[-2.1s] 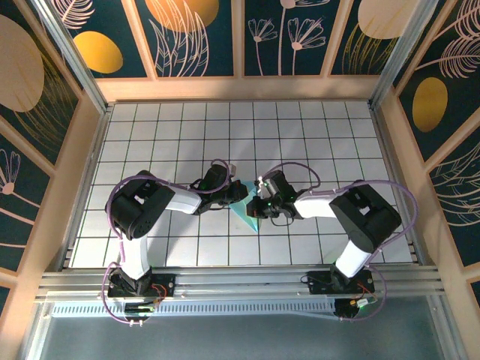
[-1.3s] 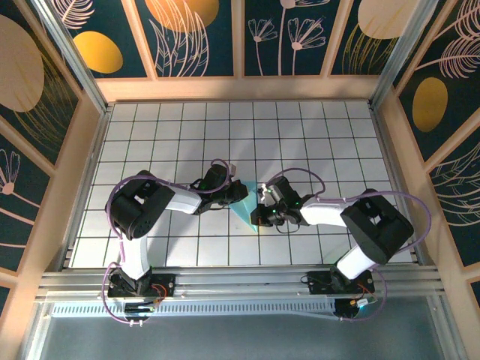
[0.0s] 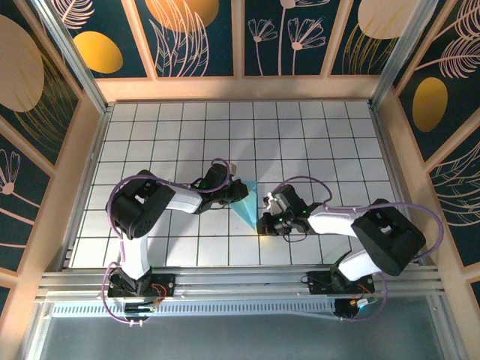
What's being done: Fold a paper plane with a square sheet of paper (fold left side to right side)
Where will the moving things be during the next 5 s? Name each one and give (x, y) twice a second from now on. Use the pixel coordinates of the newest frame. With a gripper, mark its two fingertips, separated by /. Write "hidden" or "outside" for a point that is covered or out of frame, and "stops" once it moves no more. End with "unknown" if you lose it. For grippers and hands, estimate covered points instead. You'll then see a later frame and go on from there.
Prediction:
light blue paper: (245, 201) (244, 201) (244, 201) (242, 194) (241, 171) (240, 167) (239, 168) (238, 168) (238, 167) (238, 165) (244, 172)
robot's left gripper: (246, 191)/(246, 191) (237, 179)/(244, 176) (205, 196)/(216, 192) (201, 188)/(212, 182) (221, 173)/(226, 174) (236, 172)/(238, 174) (237, 172)/(237, 172) (236, 170)/(236, 170) (237, 171)/(237, 171) (233, 170)/(236, 171) (187, 171)/(195, 169)
robot's right gripper: (257, 231)/(257, 231) (261, 205)/(268, 206) (251, 201)/(256, 201) (250, 195)/(250, 195) (255, 171)/(255, 171) (251, 175)/(251, 175) (250, 176)/(250, 175) (255, 183)/(259, 176) (245, 184)/(247, 179) (245, 176)/(245, 176) (247, 166)/(247, 166)

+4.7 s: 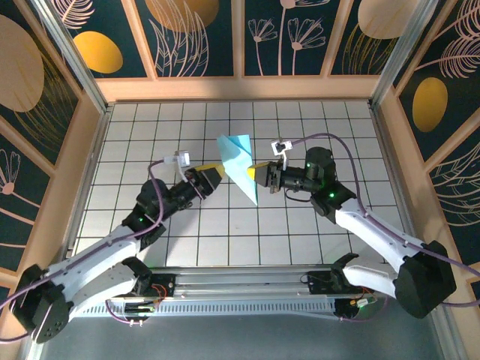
light blue paper: (239, 164) (248, 178) (257, 191) (260, 194) (259, 196) (255, 198) (251, 200) (245, 203) (237, 206) (238, 211) (241, 214)
robot's left gripper: (217, 165)/(223, 166) (175, 177)/(184, 174) (171, 181)/(181, 177) (178, 183)/(189, 179) (214, 186)/(225, 183) (239, 185)/(249, 181) (250, 181)/(250, 180) (233, 195)/(233, 195) (229, 195)/(229, 195) (228, 199)/(228, 199) (231, 201)/(232, 201)
robot's right gripper: (248, 171)/(248, 171) (254, 173)/(254, 173) (259, 198)/(259, 197) (246, 195)/(261, 187) (268, 180)/(289, 183) (284, 175)/(301, 182) (285, 175)/(302, 181) (265, 197)/(277, 197) (243, 215)/(249, 212) (243, 205)/(247, 202) (241, 196)/(242, 196)

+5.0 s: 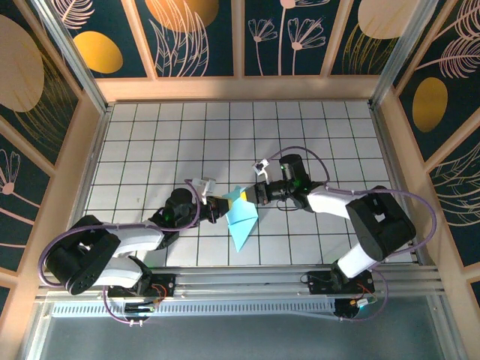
light blue paper: (241, 214) (251, 207) (252, 207) (252, 207) (253, 207) (254, 207) stops
robot's left gripper: (231, 201)/(232, 201) (221, 194)/(231, 198) (251, 216)/(262, 224) (251, 218)/(261, 227) (251, 221)/(255, 225) (250, 224)/(250, 224) (249, 218)/(249, 218) (254, 219)/(254, 219) (258, 218)/(258, 218) stops
robot's right gripper: (241, 196)/(242, 196) (255, 189)/(255, 189) (261, 191)/(261, 191) (261, 191)/(261, 191) (261, 191)/(261, 191) (266, 189)/(270, 191) (289, 176)/(299, 181) (286, 191)/(294, 194) (276, 195)/(282, 198) (266, 198)/(272, 201) (262, 196)/(269, 200)

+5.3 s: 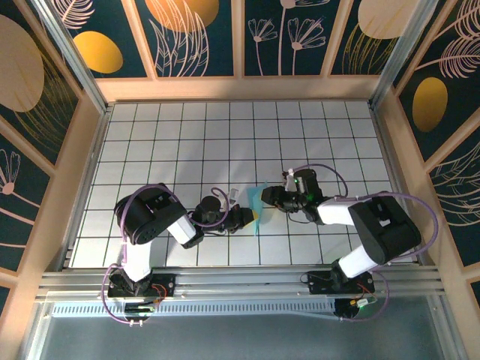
robot's left gripper: (257, 216)/(257, 216) (257, 216)/(257, 216) (257, 217)/(257, 217) (252, 215)/(254, 213) (256, 209)/(259, 206) (256, 210)/(256, 209) (253, 210)/(253, 210) stops

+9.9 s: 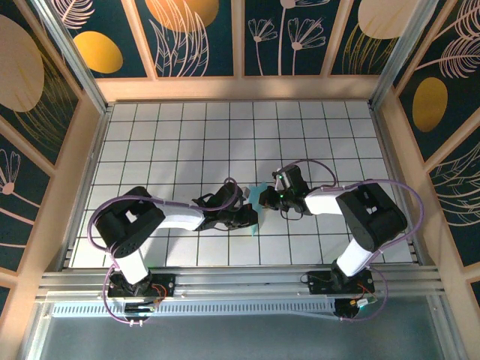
robot's right gripper: (260, 201)/(260, 202) (260, 201)/(260, 202) (260, 201)/(260, 201) (262, 198)/(263, 198) (260, 205)/(260, 205) (259, 206)/(259, 206) (260, 202)/(261, 202) (263, 194)/(263, 195) (264, 188)/(264, 188) (268, 177)/(268, 177) (275, 168)/(275, 168)

